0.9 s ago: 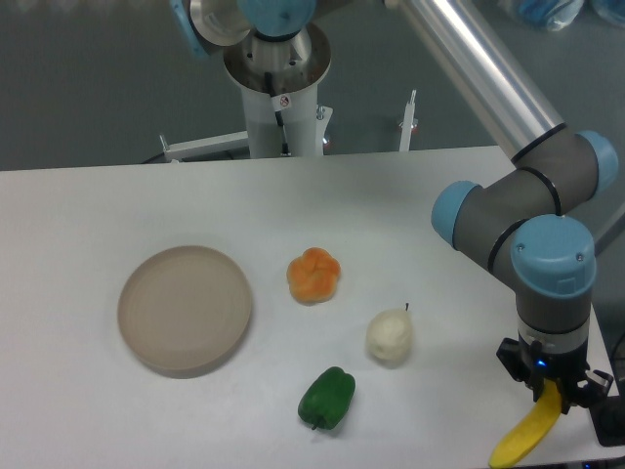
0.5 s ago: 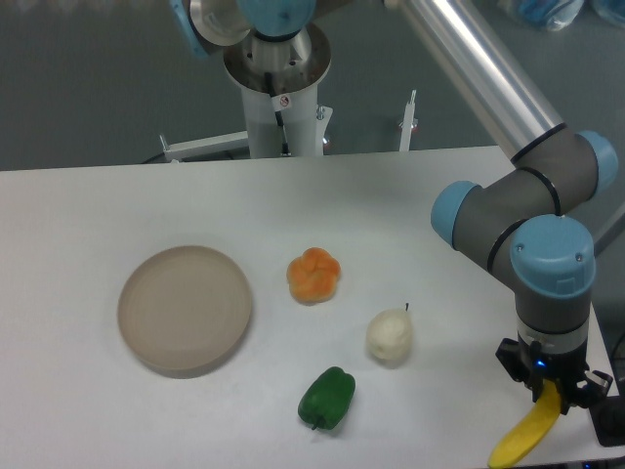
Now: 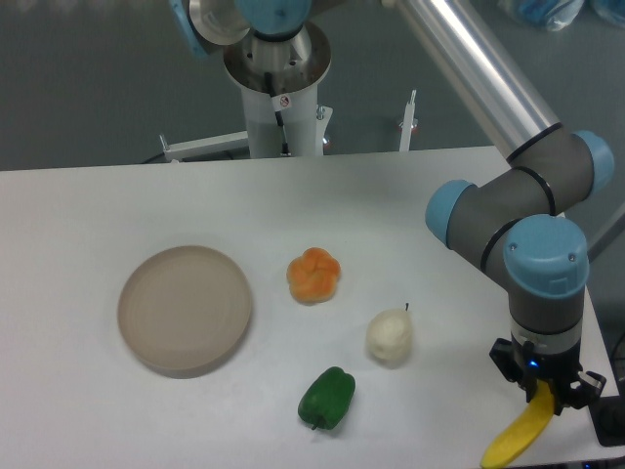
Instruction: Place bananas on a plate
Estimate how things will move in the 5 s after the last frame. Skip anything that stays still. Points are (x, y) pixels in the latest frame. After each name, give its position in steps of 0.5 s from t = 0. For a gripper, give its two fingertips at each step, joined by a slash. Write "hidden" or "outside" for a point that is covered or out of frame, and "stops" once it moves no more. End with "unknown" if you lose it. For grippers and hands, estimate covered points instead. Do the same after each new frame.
yellow banana: (529, 417) (476, 396) (361, 361) (216, 350) (177, 343) (187, 328) (192, 319) (193, 317) stops
gripper: (559, 410)/(541, 402) (521, 389)/(503, 382) (417, 351)/(399, 346) (234, 331)/(217, 329) (196, 331)/(180, 330) (206, 308)/(192, 304) (213, 306)/(199, 302) (212, 303)/(200, 298) (214, 303)/(201, 298) (215, 307)/(202, 302) (216, 308)/(204, 303)

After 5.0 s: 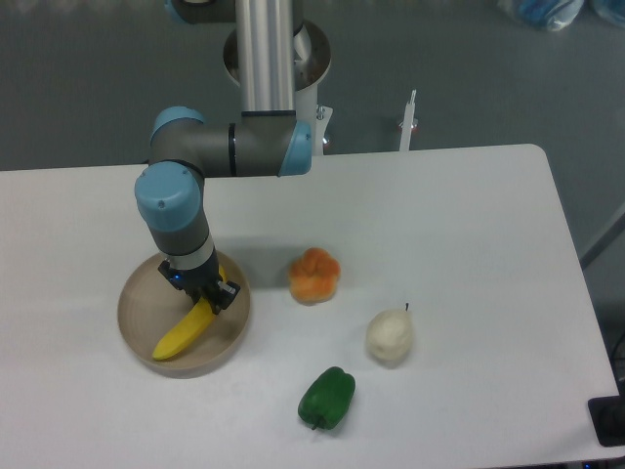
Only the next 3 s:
gripper: (216, 308)/(204, 303) (217, 309)/(204, 303) (217, 310)/(203, 303) (233, 312)/(188, 294) (286, 301)/(234, 288) (393, 297)/(338, 282) (448, 296)/(394, 275)

